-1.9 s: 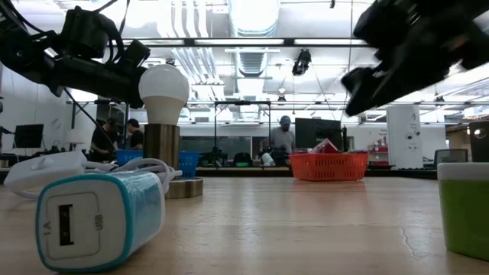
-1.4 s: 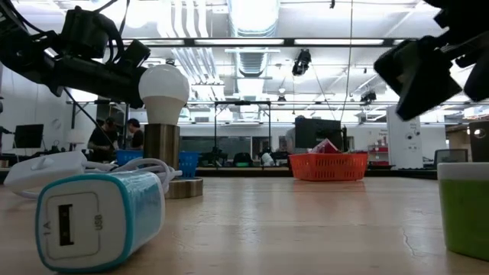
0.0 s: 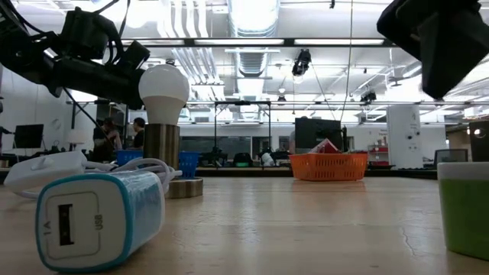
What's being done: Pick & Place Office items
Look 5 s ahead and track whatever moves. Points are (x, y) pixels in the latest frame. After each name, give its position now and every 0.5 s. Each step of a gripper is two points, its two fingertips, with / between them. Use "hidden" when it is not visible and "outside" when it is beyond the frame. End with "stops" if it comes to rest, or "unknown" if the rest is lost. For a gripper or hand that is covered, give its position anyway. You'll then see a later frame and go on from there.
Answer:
green and white USB charger: (472, 208) (472, 208) (472, 208) (472, 208) (470, 207) (315, 143) (302, 108) (297, 86) (303, 120) (299, 144) (306, 152)
robot's right gripper: outside/(441, 94) outside/(427, 148) outside/(415, 173) outside/(437, 186) outside/(452, 189) (331, 138)/(308, 131) (257, 79)/(248, 81) (298, 81)/(298, 82) (308, 115)/(309, 115) (294, 142)/(295, 141) (305, 148)/(306, 146)

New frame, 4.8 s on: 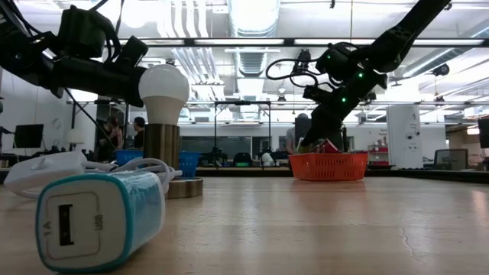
robot's right gripper: (302, 145)/(304, 143) (305, 149)/(306, 148) (306, 149)/(306, 148) (306, 150)/(306, 148) (304, 150)/(305, 147) (295, 138)/(296, 135) (296, 107)/(279, 109) (292, 99)/(246, 104) (245, 129)/(185, 122) (211, 121)/(141, 112) (197, 180)/(114, 161)

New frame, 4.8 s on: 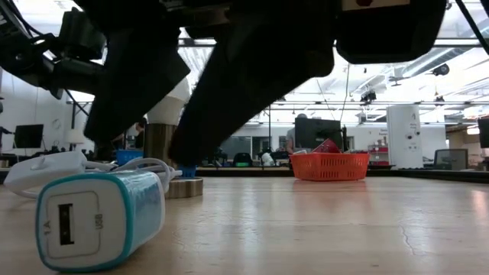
teal and white USB charger: (100, 220) (118, 221) (121, 222) (132, 222) hidden hidden hidden (235, 2) (289, 20) (310, 78) (325, 110)
robot's right gripper: (185, 147)/(110, 132) (183, 171)/(98, 150) (172, 239)/(72, 210) (144, 221)/(99, 210) (150, 219)/(104, 209) outside outside outside outside (308, 79)/(308, 79) (322, 115)/(325, 113)

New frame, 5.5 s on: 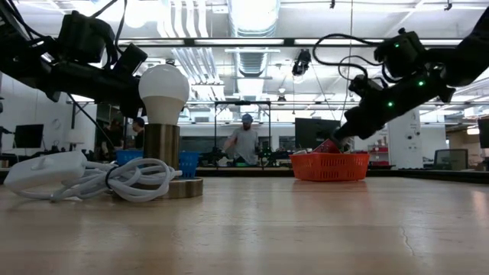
teal and white USB charger: (339, 142) (343, 146) (347, 151) (351, 155) stops
robot's left gripper: (182, 107)/(183, 109) (182, 107)/(183, 109) (182, 107)/(183, 109) (182, 107)/(183, 109) (181, 107)/(183, 110) (180, 110)/(181, 113) (178, 96)/(181, 101) (176, 101)/(180, 105) stops
robot's right gripper: (334, 136)/(338, 134) (339, 144)/(343, 142) (344, 151)/(348, 149) (345, 153)/(351, 150) (334, 144)/(343, 141) (324, 135)/(329, 133) (312, 108)/(318, 106) (318, 109)/(326, 104) (317, 105)/(326, 100) (322, 120)/(330, 118) (317, 121)/(321, 122)

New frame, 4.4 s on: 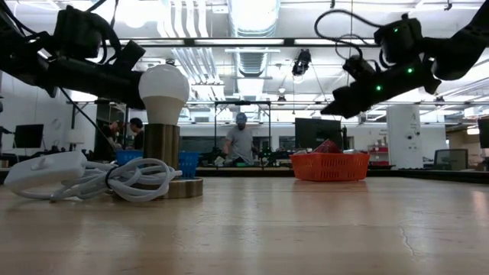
orange plastic basket: (329, 167) (329, 167) (329, 167) (329, 167) (329, 167) (329, 167) (332, 167) (336, 167) (349, 167) (352, 167) (345, 167)
small red box: (327, 152) (327, 152) (327, 152) (327, 152) (327, 152) (327, 152) (328, 152) (330, 153) (340, 149) stops
robot's left gripper: (176, 102)/(181, 103) (176, 103)/(181, 103) (177, 104)/(182, 102) (177, 104)/(182, 102) (177, 106)/(181, 104) (177, 108)/(181, 107) (177, 109)/(181, 108) (176, 111)/(180, 109) (177, 112)/(180, 110) (178, 111)/(181, 109) (163, 72)/(155, 63)
robot's right gripper: (319, 113)/(328, 110) (317, 121)/(321, 122) (311, 102)/(312, 111) (304, 107)/(308, 114) (301, 129)/(301, 129) (315, 145)/(315, 145) (327, 159)/(327, 159) (339, 165)/(339, 165) (351, 163)/(351, 163) (347, 154)/(347, 154) (336, 53)/(336, 53)

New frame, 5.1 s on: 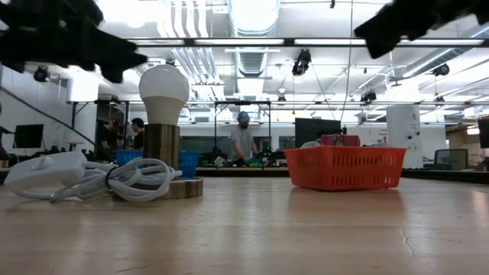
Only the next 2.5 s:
robot's left gripper: (151, 63)/(142, 54) (127, 71)/(117, 60) (132, 82)/(126, 72) stops
robot's right gripper: (350, 39)/(350, 39) (395, 50)/(395, 51) (399, 82)/(399, 82) (408, 73)/(408, 73) stops

